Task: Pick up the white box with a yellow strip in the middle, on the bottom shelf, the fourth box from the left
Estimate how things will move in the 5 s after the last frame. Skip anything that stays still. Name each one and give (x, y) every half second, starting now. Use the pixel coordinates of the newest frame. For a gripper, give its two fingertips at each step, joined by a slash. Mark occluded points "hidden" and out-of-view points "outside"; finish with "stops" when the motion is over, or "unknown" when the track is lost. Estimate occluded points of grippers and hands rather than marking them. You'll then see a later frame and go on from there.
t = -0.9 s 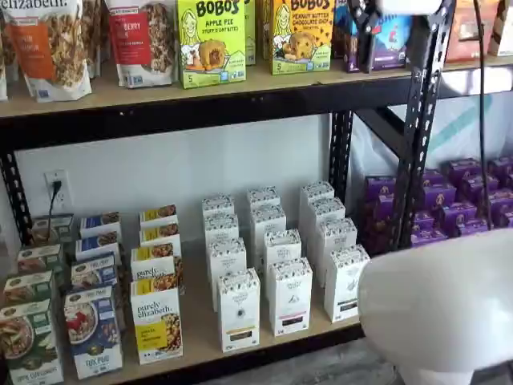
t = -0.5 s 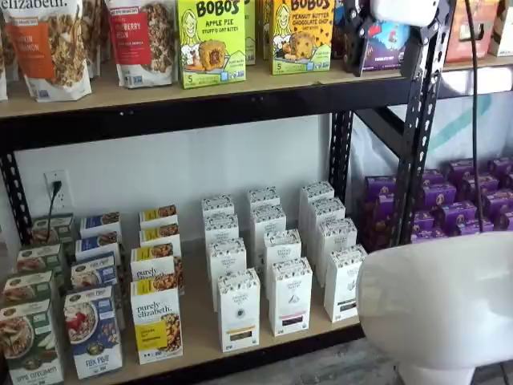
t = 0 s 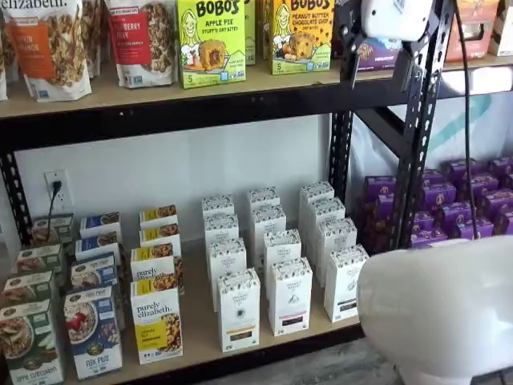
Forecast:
gripper: (348, 82)/(396, 85) (340, 98)/(386, 99) (327, 113)/(371, 114) (315, 135)/(358, 133) (301, 156)/(343, 153) (290, 167)/(331, 162) (280, 191)/(319, 185) (276, 209)/(313, 201) (264, 230)/(300, 224) (259, 245)/(293, 238) (255, 261)/(288, 253)

